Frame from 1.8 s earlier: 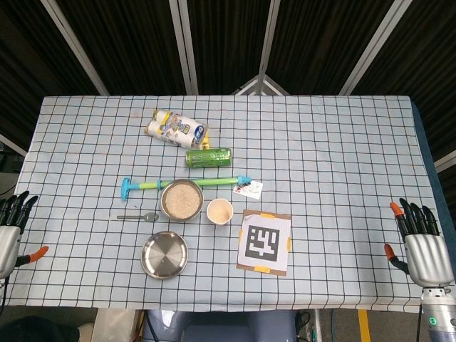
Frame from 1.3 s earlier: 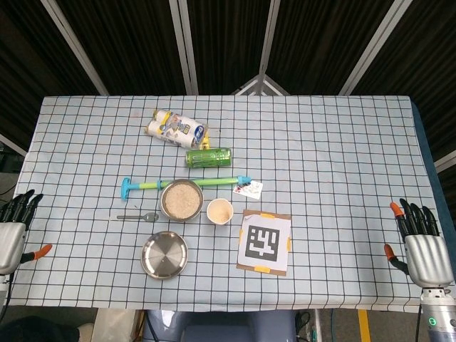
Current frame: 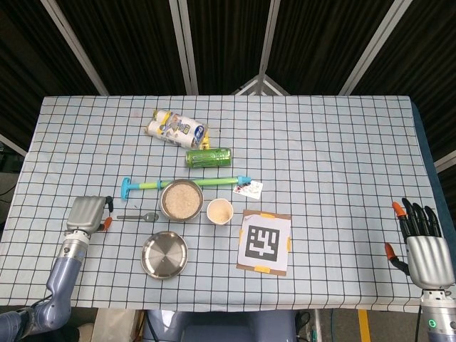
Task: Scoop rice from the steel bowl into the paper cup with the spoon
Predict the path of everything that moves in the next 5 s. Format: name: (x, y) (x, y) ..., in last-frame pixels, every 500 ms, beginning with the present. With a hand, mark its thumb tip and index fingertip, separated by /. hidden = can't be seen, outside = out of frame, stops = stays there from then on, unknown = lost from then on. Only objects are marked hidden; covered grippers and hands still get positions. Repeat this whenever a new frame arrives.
clear plastic spoon: (140, 217) (140, 217) (140, 217) (140, 218) (140, 216) (142, 205) (147, 184) (164, 183) (171, 182) (178, 185) (180, 193)
left robot hand: (110, 218)/(111, 211) (116, 219)/(117, 212) (122, 219)/(123, 214) (122, 219)/(124, 214) (124, 216)/(125, 212) (126, 204)/(127, 199) (130, 182)/(133, 177) (152, 178)/(156, 175) (163, 177)/(168, 174) (173, 179)/(178, 176) (175, 186)/(181, 183)

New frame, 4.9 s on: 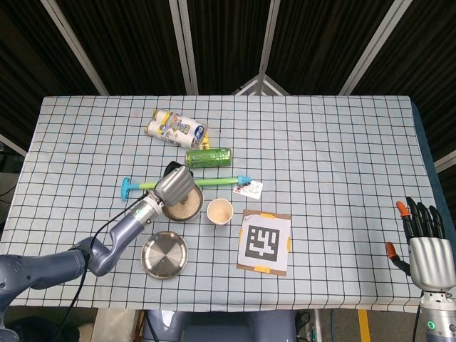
clear plastic spoon: (181, 192) (178, 197) (170, 198) (167, 199) (163, 197) (170, 194) (187, 191) (203, 194) (212, 197) (216, 201) (219, 203)
left robot hand: (177, 184)/(182, 182) (171, 190)/(176, 188) (159, 192)/(164, 189) (152, 193)/(156, 189) (146, 192)/(150, 188) (153, 189)/(157, 184) (172, 184)/(176, 180) (190, 186)/(195, 181) (202, 190)/(207, 185) (209, 194)/(215, 189) (216, 196)/(223, 192)

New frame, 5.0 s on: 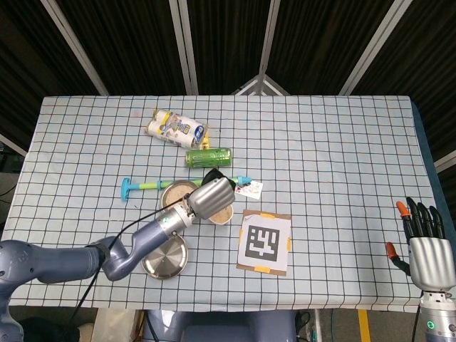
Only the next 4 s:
clear plastic spoon: (219, 203) (218, 203) (216, 202) (206, 200) (183, 209) (162, 235) (164, 245) stops
left robot hand: (217, 196)/(223, 192) (216, 197)/(222, 192) (213, 194)/(219, 190) (198, 191)/(204, 187) (166, 201)/(172, 196) (146, 229)/(150, 224) (148, 241)/(152, 235) (145, 247)/(150, 236) (124, 239)/(130, 207)

